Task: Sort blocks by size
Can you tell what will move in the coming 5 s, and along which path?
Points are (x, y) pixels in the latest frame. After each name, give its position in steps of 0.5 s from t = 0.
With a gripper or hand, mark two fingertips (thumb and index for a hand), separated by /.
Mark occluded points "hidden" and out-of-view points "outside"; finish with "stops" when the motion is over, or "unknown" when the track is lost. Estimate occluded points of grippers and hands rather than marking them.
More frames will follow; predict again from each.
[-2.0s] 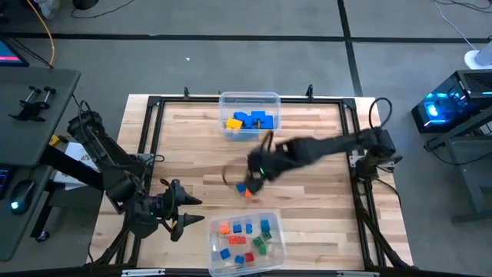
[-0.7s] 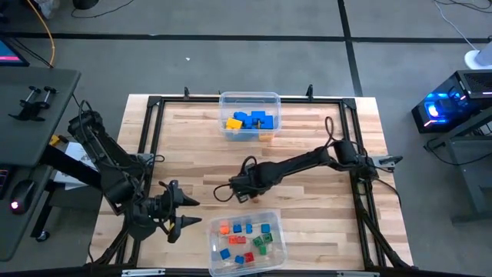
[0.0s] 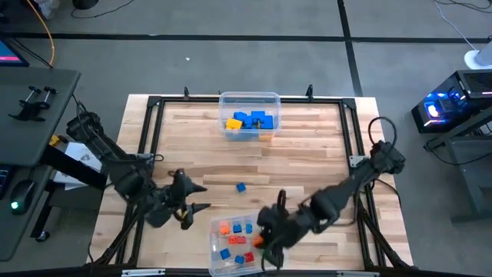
small orange block: (258, 241) (261, 253) stops
small blue block: (241, 187) (241, 187) hidden hidden hidden hidden hidden hidden (232, 182) (225, 227) (231, 234)
robot's left gripper: (207, 191)/(210, 204) (229, 174)/(232, 185) (237, 179)/(242, 187) (239, 178)/(243, 187) (241, 181)/(246, 189) (236, 168)/(240, 177) (234, 176)/(237, 184) (233, 178)/(236, 186) (234, 179)/(235, 184) (226, 239)/(224, 245) (223, 206)/(220, 225)
robot's right gripper: (255, 243)/(256, 236) (253, 237)/(258, 223) (257, 219)/(263, 204) (260, 218)/(266, 203) (261, 217)/(267, 202) (261, 216)/(267, 201) (260, 213)/(266, 198) (260, 213)/(266, 198) (275, 190)/(284, 178) (272, 185)/(279, 174) (271, 184)/(279, 173)

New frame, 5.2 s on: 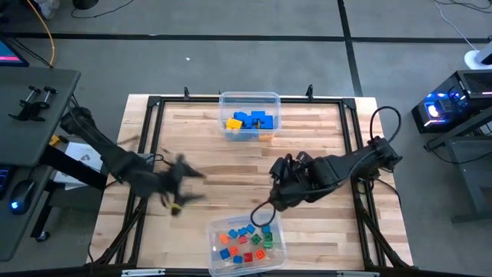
robot's left gripper: (209, 180)/(208, 198) (189, 150)/(189, 156) (191, 152)/(191, 152) stops
robot's right gripper: (276, 184)/(284, 173) (280, 188)/(286, 180) (288, 191)/(289, 191) (268, 150)/(268, 150) (289, 146)/(289, 146) (298, 158)/(298, 158) (305, 152)/(305, 152) (311, 146)/(311, 146) stops

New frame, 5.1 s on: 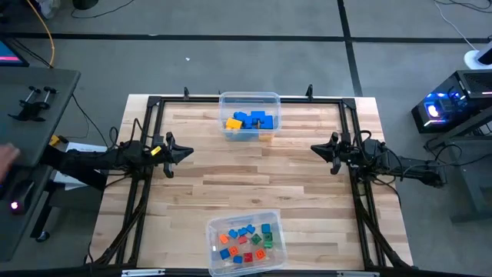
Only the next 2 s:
human hand: (1, 160)/(10, 145) (2, 199)/(20, 184) stops

